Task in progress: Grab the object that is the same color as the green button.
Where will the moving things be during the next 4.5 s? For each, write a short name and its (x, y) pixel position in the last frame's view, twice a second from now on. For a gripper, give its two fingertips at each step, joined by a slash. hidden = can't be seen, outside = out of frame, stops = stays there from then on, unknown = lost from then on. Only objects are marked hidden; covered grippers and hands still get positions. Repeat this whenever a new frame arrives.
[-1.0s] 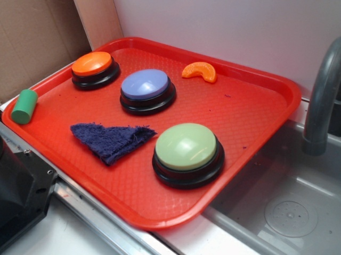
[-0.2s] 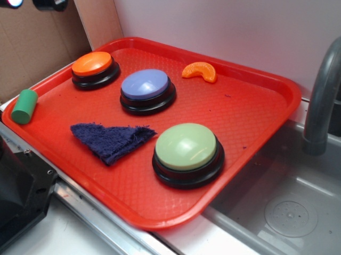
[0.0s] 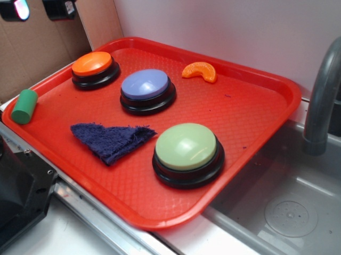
green cylinder block: (25, 107) (25, 107) (25, 107) (38, 101) (41, 97) (40, 95) (40, 95) (46, 104) (50, 103) (42, 84)
robot's right gripper: (21, 24)/(59, 23) outside/(34, 57) outside/(36, 99) (27, 118)/(63, 113) (40, 119)/(74, 117) (19, 78)/(48, 80) (39, 81)/(60, 90) (48, 99)/(67, 106) (56, 110)/(72, 118) (50, 92)/(66, 99)

